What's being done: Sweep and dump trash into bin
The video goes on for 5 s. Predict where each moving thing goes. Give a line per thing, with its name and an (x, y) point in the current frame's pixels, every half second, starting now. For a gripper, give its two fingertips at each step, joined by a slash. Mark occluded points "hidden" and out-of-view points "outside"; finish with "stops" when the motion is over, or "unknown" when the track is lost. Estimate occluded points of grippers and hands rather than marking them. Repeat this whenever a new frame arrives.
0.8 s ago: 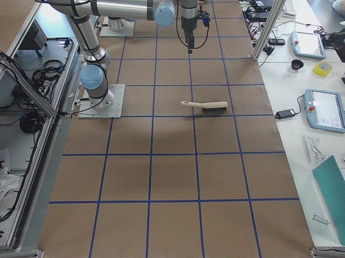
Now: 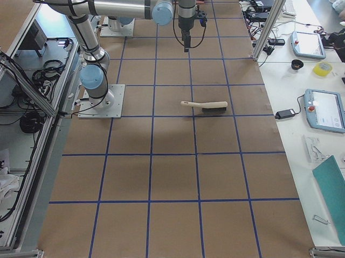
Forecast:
beige dustpan: hidden hidden (212, 6) (211, 9) (209, 15) (207, 21) (205, 25) (204, 26) stops
robot's left gripper: outside outside outside outside (203, 2)/(207, 3) (204, 4)/(208, 5) (204, 6)/(208, 7) (202, 7)/(205, 8) (203, 10)/(207, 10) stops

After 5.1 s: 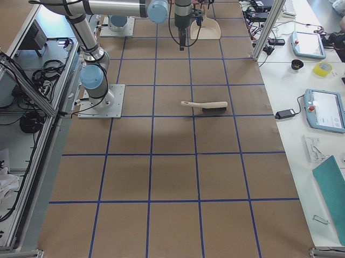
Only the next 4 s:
robot's left gripper: (201, 9)/(208, 10) (201, 5)/(210, 5) outside outside outside outside outside outside outside

